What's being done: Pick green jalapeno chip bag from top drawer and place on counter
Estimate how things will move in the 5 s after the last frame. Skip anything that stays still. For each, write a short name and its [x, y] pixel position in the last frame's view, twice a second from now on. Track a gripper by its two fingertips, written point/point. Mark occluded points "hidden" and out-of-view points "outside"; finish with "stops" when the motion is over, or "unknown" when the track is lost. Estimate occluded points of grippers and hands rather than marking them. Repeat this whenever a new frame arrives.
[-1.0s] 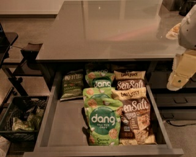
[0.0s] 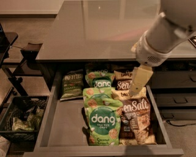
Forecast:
robot gripper: [132, 94]/[132, 50] [128, 92]/[128, 50] [118, 97]/[119, 55] [95, 104]/[95, 61] [79, 103]/[81, 61] [78, 103]/[80, 65] [76, 103]/[80, 68] [74, 103]/[78, 71] [72, 103]/[75, 73] [71, 103]/[75, 74] [71, 102]/[74, 75]

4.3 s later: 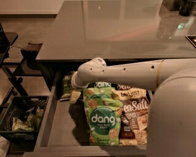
green Kettle jalapeno chip bag: [72, 85] [72, 85] [72, 86] [72, 85] [72, 83] [72, 81] [72, 81] [71, 81] [68, 80] [65, 80] [73, 84]
robot gripper: [72, 103]/[75, 74] [71, 102]/[74, 75] [70, 102]/[74, 76] [70, 100]/[73, 78] [69, 96]/[72, 83] [69, 93]/[71, 85] [69, 93]/[71, 85] [68, 93]/[70, 84] [65, 93]/[67, 82] [63, 95]/[65, 81] [70, 100]/[72, 86]

